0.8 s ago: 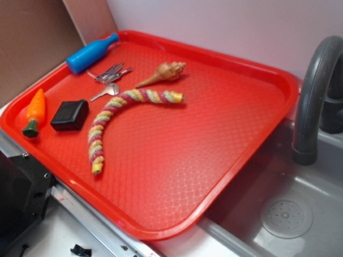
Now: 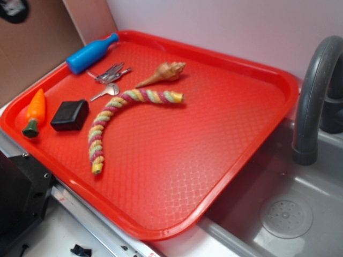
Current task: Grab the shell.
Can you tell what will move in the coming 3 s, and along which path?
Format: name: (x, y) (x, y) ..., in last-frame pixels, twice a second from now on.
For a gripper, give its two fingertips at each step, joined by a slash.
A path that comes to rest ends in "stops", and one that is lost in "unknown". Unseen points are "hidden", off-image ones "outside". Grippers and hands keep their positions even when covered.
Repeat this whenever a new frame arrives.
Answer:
robot's right gripper: (1, 3)/(25, 14) (87, 5)/(110, 20) (140, 24)/(161, 39) (158, 48)/(177, 65) (166, 64)/(183, 82) (171, 70)/(185, 83) (155, 64)/(173, 73)

